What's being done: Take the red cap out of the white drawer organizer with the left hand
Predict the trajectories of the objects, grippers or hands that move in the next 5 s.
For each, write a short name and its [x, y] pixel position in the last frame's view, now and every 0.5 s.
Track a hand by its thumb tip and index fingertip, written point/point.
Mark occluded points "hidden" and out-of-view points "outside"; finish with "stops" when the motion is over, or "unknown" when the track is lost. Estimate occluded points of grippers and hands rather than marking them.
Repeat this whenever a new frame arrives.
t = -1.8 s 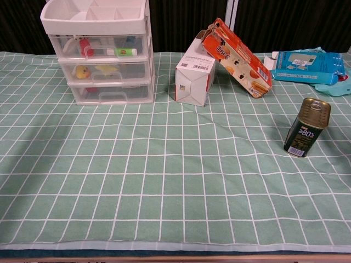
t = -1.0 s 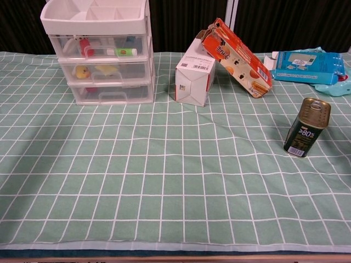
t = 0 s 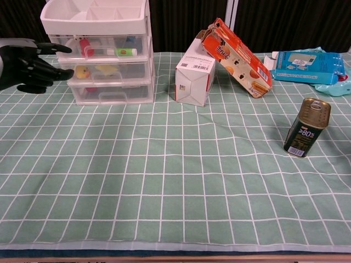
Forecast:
red cap: [86, 48] [86, 48] [86, 48] [87, 48] [90, 50] [91, 52] [91, 52] [91, 52] [91, 52] [90, 56] [89, 63]
clear plastic drawer: [101, 44] [101, 44] [101, 44] [102, 44] [105, 45] [106, 46] [106, 46] [106, 46] [106, 46] [106, 50] [106, 56]
left hand: [72, 73]/[71, 51] [102, 71]/[97, 55] [114, 69]/[108, 55] [120, 67]/[115, 55] [125, 66]/[122, 56] [121, 72]/[122, 62] [110, 74]/[114, 58] [94, 55]/[103, 28] [85, 54]/[93, 34] [82, 61]/[91, 48] [79, 67]/[90, 58]

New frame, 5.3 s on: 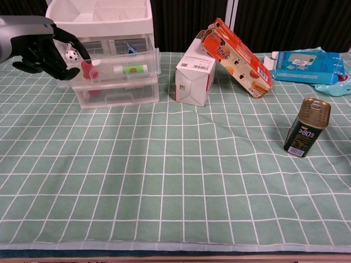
red cap: [89, 70] [89, 76] [89, 76] [89, 76] [89, 76] [90, 76] [90, 78] [90, 78] [91, 79] [92, 79] [95, 79]
clear plastic drawer: [106, 61] [106, 65] [106, 65] [106, 65] [106, 65] [107, 65] stops
left hand: [78, 70]/[90, 62] [75, 72]/[87, 63] [78, 56]/[88, 32] [69, 52]/[86, 34] [74, 60]/[93, 44] [74, 68]/[95, 55] [76, 71]/[96, 61] [77, 73]/[95, 63] [77, 77]/[95, 67] [81, 76]/[98, 68] [86, 76]/[99, 70]

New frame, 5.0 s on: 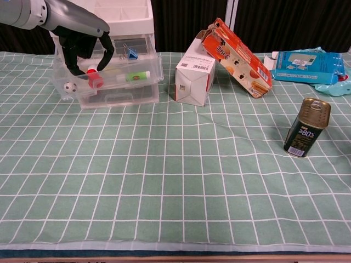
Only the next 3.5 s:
red cap: [95, 79] [94, 77] [98, 51] [102, 46] [85, 101] [83, 151] [78, 171] [78, 171]
left hand: [86, 76]/[99, 70] [86, 73]/[97, 68] [89, 49]/[100, 42] [91, 44]/[105, 34] [73, 99]/[88, 90] [73, 150]/[87, 142] [66, 171]/[79, 159] [71, 150]/[100, 127]

